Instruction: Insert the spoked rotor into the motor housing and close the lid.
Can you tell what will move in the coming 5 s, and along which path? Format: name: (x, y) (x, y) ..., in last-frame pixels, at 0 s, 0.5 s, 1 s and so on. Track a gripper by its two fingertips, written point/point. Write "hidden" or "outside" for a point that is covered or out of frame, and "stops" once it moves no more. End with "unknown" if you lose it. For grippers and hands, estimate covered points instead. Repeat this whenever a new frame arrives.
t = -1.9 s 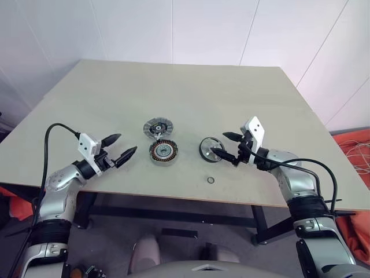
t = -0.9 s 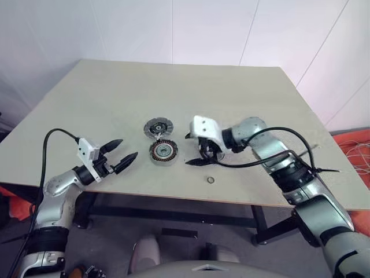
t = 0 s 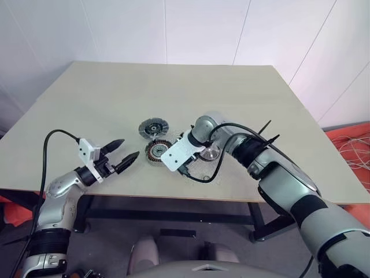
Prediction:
motor housing with copper coils: (159, 152) (163, 152) (168, 151) (173, 153) (175, 154) (175, 154) (175, 154) stops
round gray motor lid: (154, 129) (161, 127) (168, 126) (172, 128) (174, 129) (172, 130) (173, 130) stops
right gripper: (166, 148)/(176, 166) (169, 145)/(179, 164) (172, 142)/(182, 162) (176, 143)/(186, 162) (176, 143)/(187, 163) (171, 142)/(189, 165) (179, 146)/(191, 169) (194, 155)/(198, 178) (209, 164)/(203, 187) (208, 169)/(205, 185) (209, 174)/(207, 182)

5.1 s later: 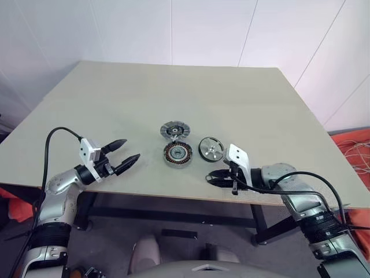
small metal ring: (209, 178) (190, 153) (178, 153) (178, 152) (177, 152) (177, 152) (177, 152) (177, 153) (178, 153) hidden hidden
right gripper: (209, 174)/(207, 181) (188, 150)/(188, 155) (177, 150)/(176, 154) (177, 150)/(175, 154) (176, 149)/(175, 153) (176, 149)/(175, 153) (176, 149)/(175, 153) (175, 149)/(173, 156) (171, 139)/(167, 157) (174, 144)/(171, 152) (175, 147)/(173, 152)

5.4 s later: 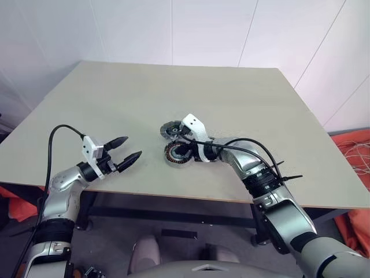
spoked rotor: (211, 149) (211, 149) (211, 149) (211, 149) (211, 149) (210, 149) (209, 149) (208, 147) (211, 138) (191, 138) (178, 142)
right gripper: (175, 149)/(175, 152) (180, 147)/(179, 149) (178, 149)/(177, 152) (175, 143)/(175, 146) (210, 135)/(202, 141) (223, 136)/(213, 142) (213, 143)/(211, 147) (208, 147)/(211, 149) (211, 141)/(215, 145) (193, 141)/(196, 145) (180, 143)/(183, 148)

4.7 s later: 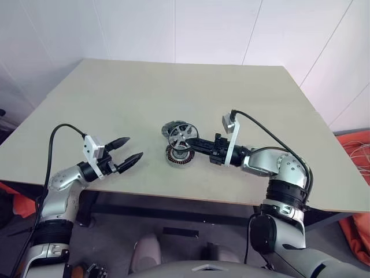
spoked rotor: (183, 137) (176, 143) (173, 142) (173, 148) (173, 149) (174, 150) (174, 151) (174, 151) (175, 150) (178, 150) (177, 152)
right gripper: (185, 141)/(188, 145) (178, 143)/(181, 149) (173, 142)/(177, 148) (173, 148)/(177, 152) (174, 146)/(178, 153) (178, 135)/(185, 152) (191, 134)/(196, 145) (178, 140)/(179, 142) (172, 144)/(173, 148) (184, 144)/(187, 151) (184, 142)/(187, 149)

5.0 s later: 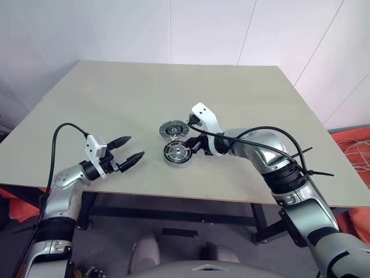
round gray motor lid: (174, 130) (174, 130) (175, 131) (175, 131) (174, 131) (173, 131) (171, 131) (174, 131) (186, 129) (194, 123) (195, 125)
right gripper: (184, 142)/(187, 149) (175, 144)/(177, 147) (177, 148)/(178, 151) (184, 147)/(186, 157) (192, 145)/(198, 167) (193, 142)/(202, 166) (184, 148)/(200, 166) (183, 146)/(194, 164) (181, 141)/(190, 161) (180, 140)/(186, 159) (180, 138)/(187, 161)

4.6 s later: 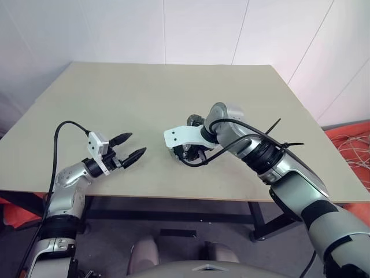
round gray motor lid: (197, 124) (195, 125) (193, 127) (191, 128) (191, 128) (192, 128) (193, 130) (196, 134) (199, 136) stops
right gripper: (181, 139)/(187, 159) (179, 138)/(187, 162) (178, 137)/(186, 165) (176, 136)/(186, 167) (178, 138)/(189, 164) (183, 140)/(195, 163) (185, 140)/(194, 162) (183, 140)/(191, 162) (181, 140)/(188, 163) (176, 137)/(183, 167) (170, 110)/(170, 139)

